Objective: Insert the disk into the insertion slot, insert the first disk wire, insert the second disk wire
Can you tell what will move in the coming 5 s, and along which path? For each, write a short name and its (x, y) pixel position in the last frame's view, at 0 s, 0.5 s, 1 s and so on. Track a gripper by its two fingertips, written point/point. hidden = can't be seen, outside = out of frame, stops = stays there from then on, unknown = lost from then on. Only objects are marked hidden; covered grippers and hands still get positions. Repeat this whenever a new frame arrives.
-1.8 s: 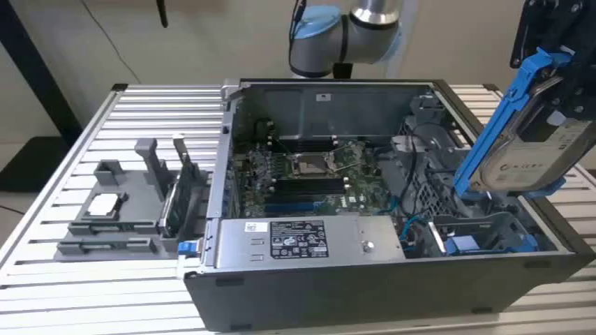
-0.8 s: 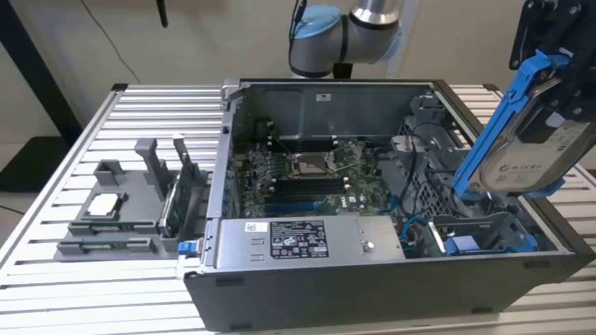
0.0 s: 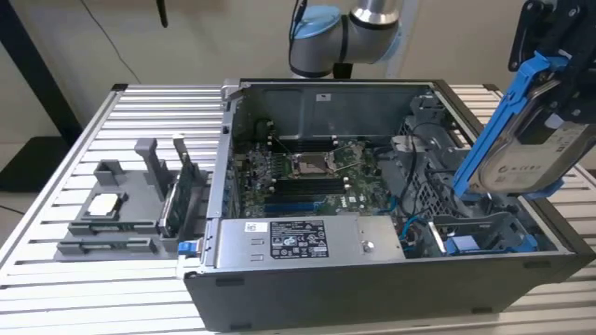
hard disk in blue caddy: (545, 130) (544, 132) (543, 133) (541, 134) (541, 135) (540, 137) (538, 139) (536, 142) (535, 145) (532, 148) (530, 151)
gripper: (513, 125)/(527, 140) (512, 127)/(526, 142) (511, 129)/(525, 144) (510, 130)/(524, 145) (509, 131)/(524, 146) (509, 132)/(523, 147) (507, 135)/(521, 150) (504, 138)/(518, 153) (502, 142)/(516, 157) (500, 145)/(514, 160) (498, 148)/(512, 163)

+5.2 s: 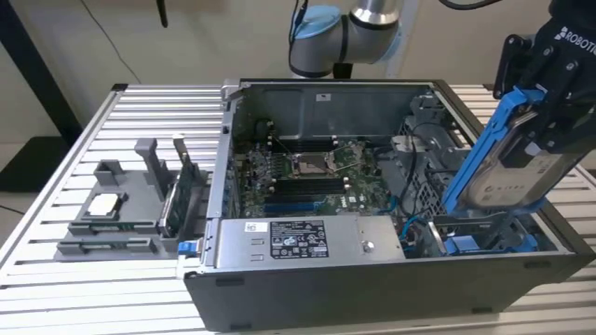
hard disk in blue caddy: (529, 152) (528, 153) (527, 155) (525, 157) (524, 159) (522, 161) (522, 162) (522, 162) stops
gripper: (498, 149)/(511, 164) (496, 151)/(510, 166) (496, 151)/(509, 166) (496, 152)/(508, 168) (493, 156)/(506, 172) (493, 158)/(505, 173) (492, 158)/(505, 173) (492, 159)/(504, 174) stops

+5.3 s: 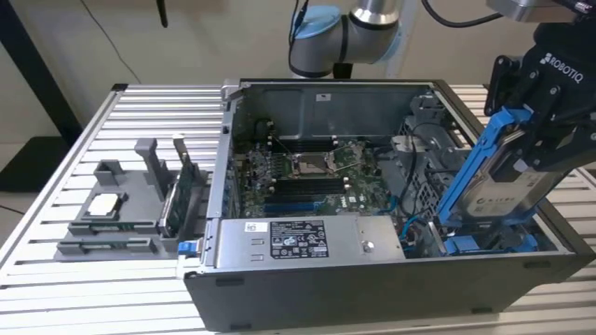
hard disk in blue caddy: (519, 167) (518, 168) (517, 169) (516, 171) (515, 173) (513, 177) (511, 181) (508, 187) (504, 192) (501, 198) (499, 202)
gripper: (489, 163)/(502, 178) (489, 163)/(501, 179) (488, 165)/(500, 180) (487, 166)/(499, 181) (487, 168)/(499, 183) (487, 171)/(499, 187) (486, 175)/(498, 191) (485, 179)/(496, 194) (481, 184)/(493, 200) (478, 190)/(489, 206) (476, 194)/(486, 210)

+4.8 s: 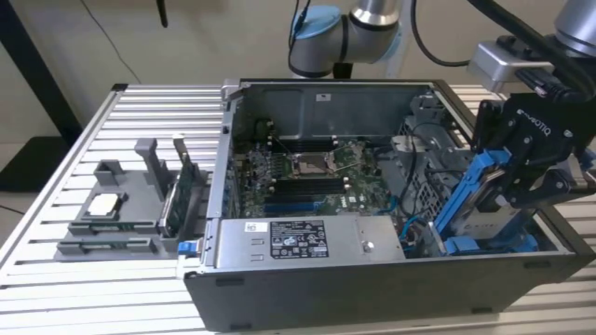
hard disk in blue caddy: (499, 201) (498, 203) (497, 206) (495, 212) (495, 212) (495, 212) (494, 210) (494, 207) (470, 241) (460, 255) (460, 255)
gripper: (476, 193)/(487, 209) (475, 195)/(485, 210) (475, 195)/(485, 210) (474, 190)/(489, 211) (475, 188)/(490, 210) (472, 184)/(490, 210) (473, 187)/(483, 203) (473, 187)/(483, 202) (472, 183)/(486, 204) (478, 173)/(492, 194) (483, 165)/(498, 185)

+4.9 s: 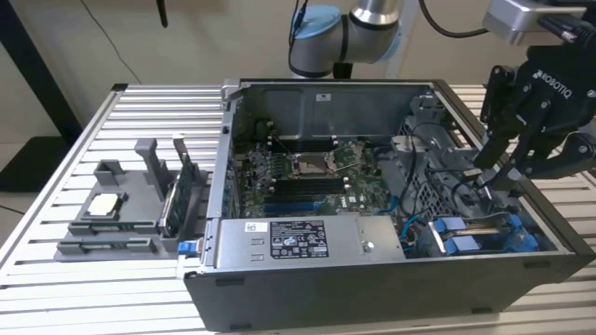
gripper: (482, 166)/(497, 187) (484, 162)/(499, 183) (481, 164)/(496, 184) (479, 168)/(493, 188) (478, 169)/(492, 189) (477, 169)/(491, 189) (477, 169)/(491, 189) (476, 169)/(490, 189) (475, 169)/(489, 189) (473, 167)/(486, 187) (470, 166)/(482, 185)

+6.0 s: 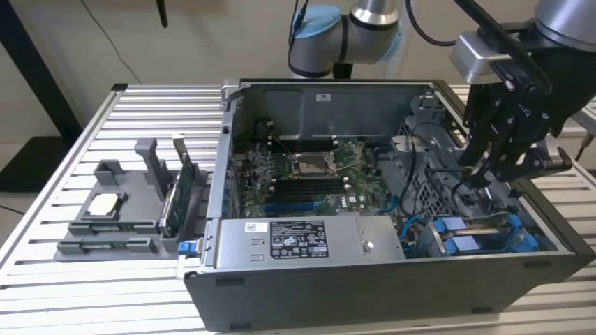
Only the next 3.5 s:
gripper: (466, 164)/(478, 184) (464, 164)/(476, 183) (465, 166)/(473, 180) (466, 166)/(473, 180) (465, 166)/(473, 180) (464, 167)/(471, 180) stops

